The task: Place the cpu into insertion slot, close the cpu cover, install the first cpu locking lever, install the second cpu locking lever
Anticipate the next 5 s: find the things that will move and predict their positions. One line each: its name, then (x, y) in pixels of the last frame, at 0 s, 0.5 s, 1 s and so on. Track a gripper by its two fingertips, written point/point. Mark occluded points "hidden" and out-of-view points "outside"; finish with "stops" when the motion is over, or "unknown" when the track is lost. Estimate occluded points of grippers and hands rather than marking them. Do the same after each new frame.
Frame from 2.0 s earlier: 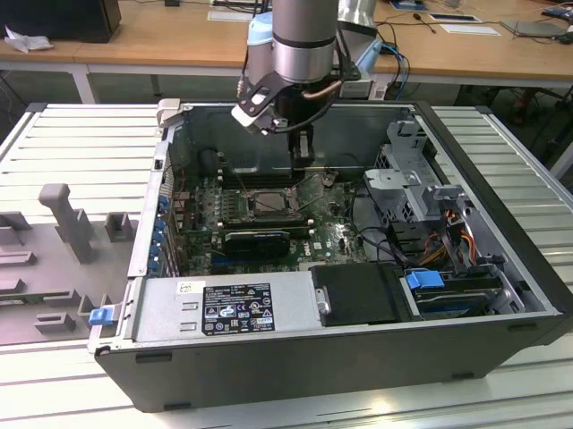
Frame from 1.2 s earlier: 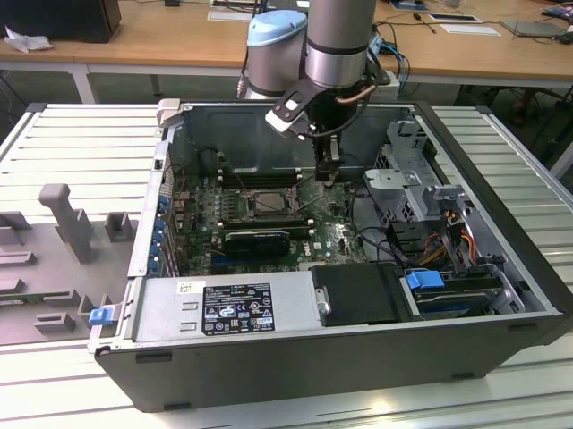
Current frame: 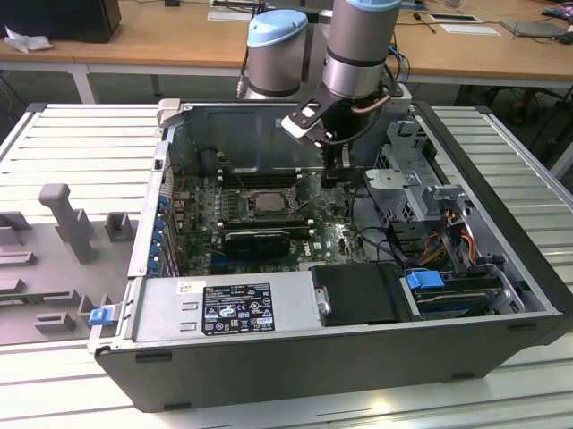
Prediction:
metal CPU socket cover: (307, 190) (300, 189) (287, 191) (278, 194) (274, 198) (272, 200) stops
gripper: (327, 187)/(327, 187) (318, 187)/(318, 187) (298, 188)/(298, 188) (290, 191)/(290, 190) (286, 195)/(286, 194) (277, 195)/(277, 195) (273, 195)/(273, 195) (272, 194)/(272, 194) stops

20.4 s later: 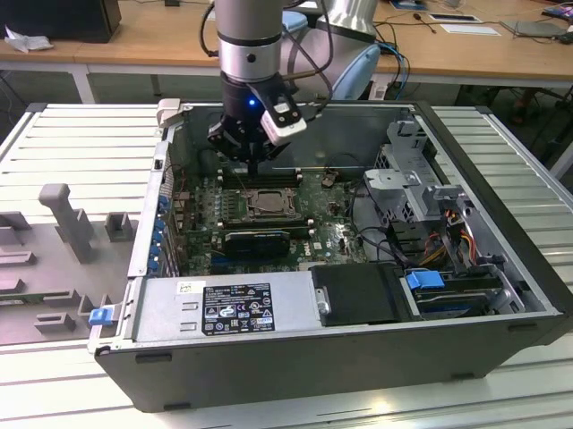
gripper: (254, 180)/(254, 180) (241, 180)/(241, 180) (227, 178)/(227, 178) (223, 175)/(222, 175) (224, 170)/(223, 170) (229, 170)/(229, 170) (232, 170)/(232, 170) (235, 169)/(234, 170) (238, 169)/(237, 169) stops

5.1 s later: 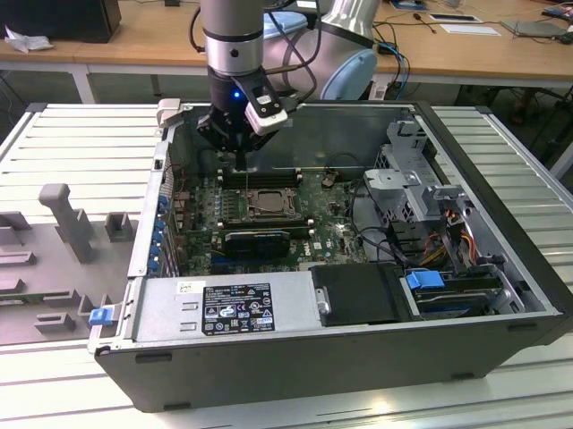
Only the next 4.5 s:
thin metal locking lever: (247, 177) (249, 176) (253, 178) (262, 182) stops
gripper: (241, 169)/(241, 169) (243, 169)/(242, 169) (246, 170)/(246, 170) (254, 170)/(254, 170) (254, 174)/(254, 174) (255, 177)/(255, 177) (259, 178)/(259, 178) (262, 178)/(261, 178) (263, 178)/(263, 178) (266, 178)/(266, 178)

